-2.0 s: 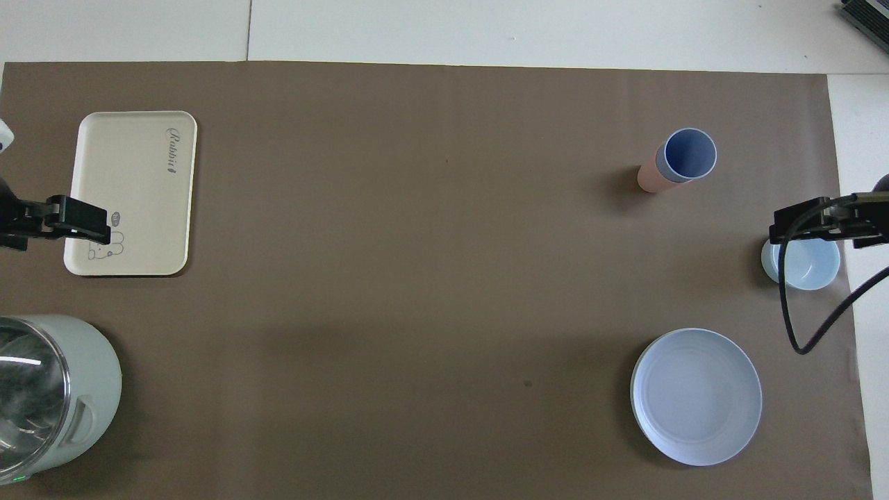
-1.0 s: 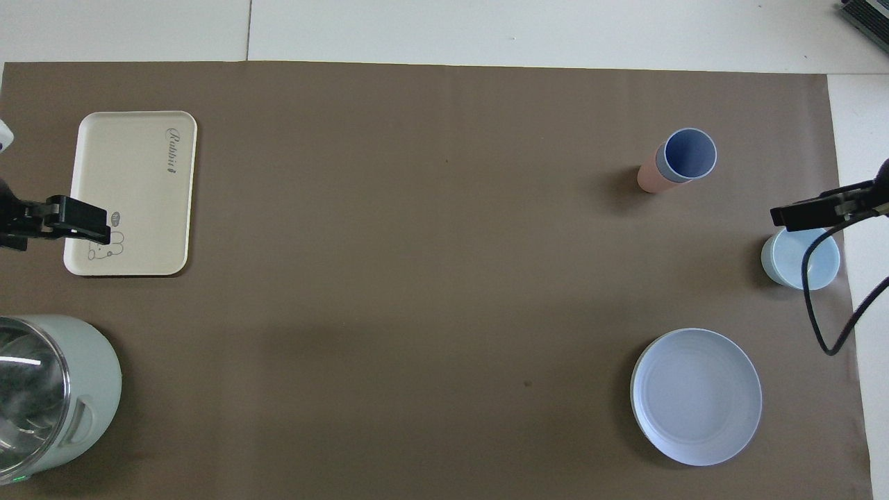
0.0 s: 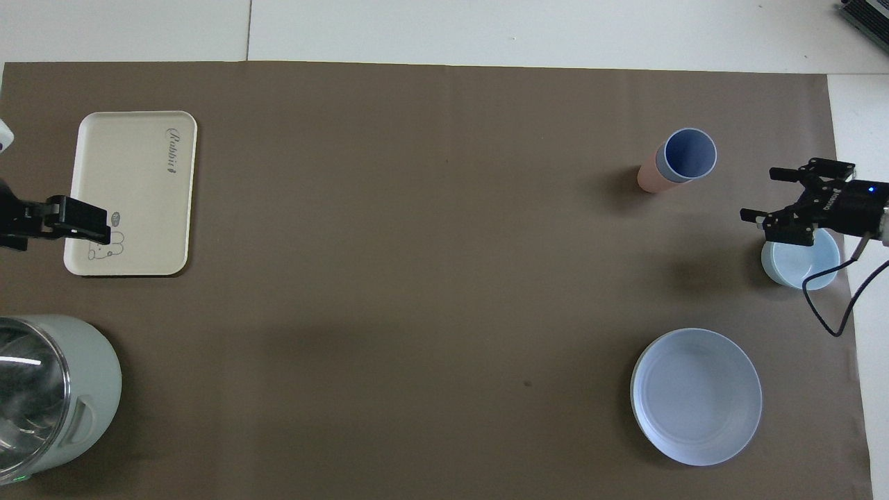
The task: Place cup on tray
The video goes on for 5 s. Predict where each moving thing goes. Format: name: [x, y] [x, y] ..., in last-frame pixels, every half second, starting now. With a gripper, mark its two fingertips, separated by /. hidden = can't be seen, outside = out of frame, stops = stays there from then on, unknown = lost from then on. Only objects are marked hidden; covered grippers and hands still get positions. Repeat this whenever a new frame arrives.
blue ribbed cup: [683, 157] [683, 157] [683, 157] [683, 157] [683, 157] [681, 157] [680, 152] [670, 134] [646, 110] [604, 105] [559, 117]
pink cup: [668, 167] [668, 167] [668, 167] [668, 167] [667, 167] [665, 167] [665, 163] [656, 152] [638, 138] [603, 136] [565, 150]
robot's right gripper: [769, 173]/[742, 211] [731, 167]/[706, 203] [708, 161]/[683, 197] [687, 154]/[662, 190] [690, 151]/[663, 186] [672, 147]/[645, 181] [670, 145]/[646, 174] [664, 125]/[637, 154] [643, 113]/[611, 137] [616, 112]/[578, 135] [576, 127]/[533, 150]

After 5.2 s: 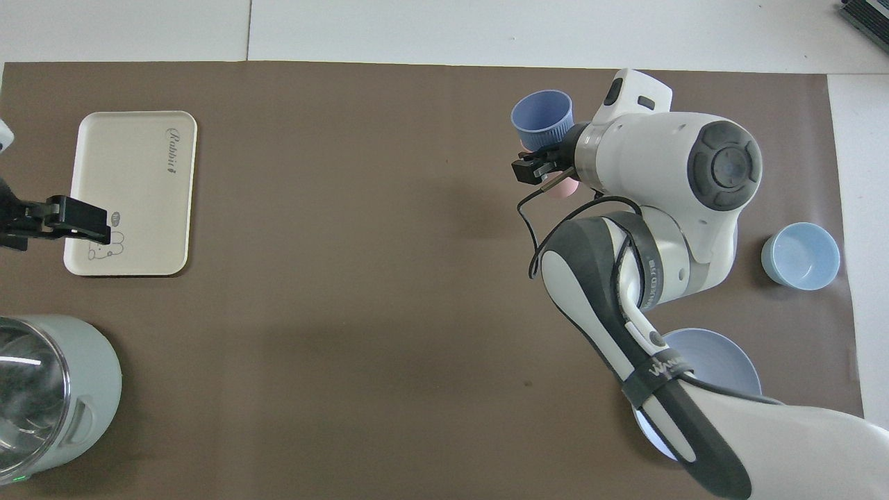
blue ribbed cup: [545, 124] [511, 146] [478, 166] [468, 174] [468, 174] [467, 175] [428, 149] [372, 112] [225, 89] [77, 125] [66, 157]
pink cup: [553, 157] [524, 179] [494, 197] [486, 204] [486, 204] [484, 206] [485, 206] [487, 205] [514, 179] [584, 132] [653, 116]
robot's left gripper: [101, 235]/[22, 241] [140, 217]/[68, 224] [284, 154]/[235, 184] [402, 117]/[364, 153] [457, 171]/[422, 197] [456, 189]/[444, 197] [449, 185]/[445, 188] [386, 129]/[382, 132] [175, 85]/[171, 89] [32, 126]/[28, 128] [37, 161]/[33, 162]
robot's right gripper: [568, 134]/[525, 157] [539, 160]/[494, 181] [511, 178]/[465, 199] [505, 184]/[460, 207] [506, 184]/[461, 207] [504, 188]/[459, 211] [505, 186]/[460, 209] [508, 184]/[463, 207] [537, 155]/[490, 176] [601, 110]/[556, 134] [665, 95]/[626, 118]

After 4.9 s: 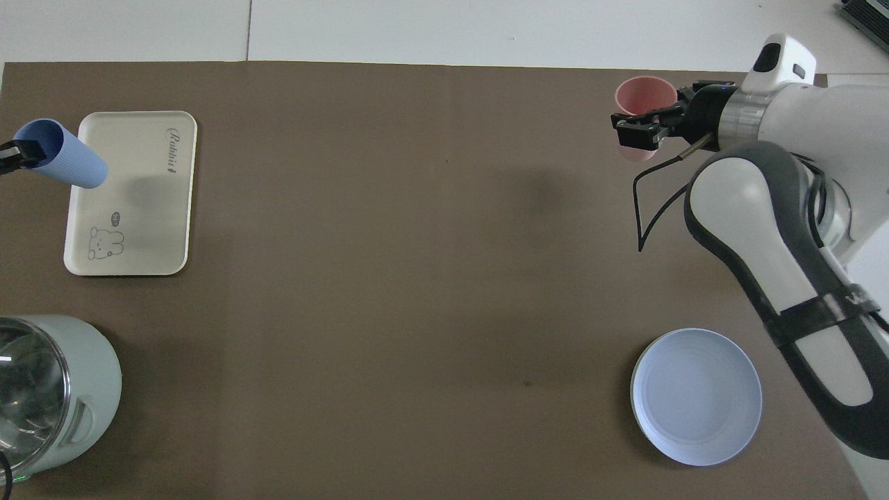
blue ribbed cup: [61, 153] [80, 164] [88, 165] stops
pink cup: [645, 115] [671, 126] [678, 146] [679, 162] [668, 168] stops
robot's left gripper: [30, 156]/[26, 157] [55, 167]/[47, 170] [84, 150]/[36, 163] [122, 142]/[64, 150] [145, 166]/[76, 171] [112, 221]/[34, 226] [109, 223]/[31, 228] [107, 222]/[28, 228] [106, 213]/[27, 218] [83, 212]/[4, 221] [82, 212]/[3, 221]
robot's right gripper: [657, 96]/[616, 119] [682, 109]/[649, 131] [681, 131]/[654, 157] [680, 143]/[655, 171] [672, 150]/[646, 178] [675, 151]/[646, 184] [680, 135]/[647, 167] [702, 130]/[667, 160] [718, 123]/[675, 149] [763, 144]/[706, 162] [819, 190]/[751, 190]

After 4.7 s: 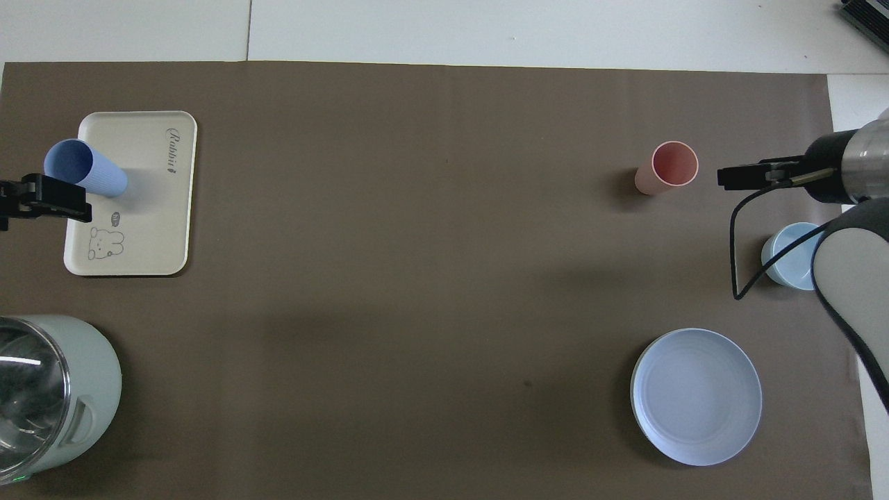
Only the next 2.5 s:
robot's left gripper: [82, 212]/[3, 221] [90, 212]/[11, 220] [125, 214]/[47, 212] [122, 214]/[44, 213] [115, 214]/[37, 213] [115, 214]/[36, 213]
robot's right gripper: [785, 167]/[723, 175] [837, 202]/[766, 200] [886, 240]/[805, 239] [884, 246]/[803, 247] stops

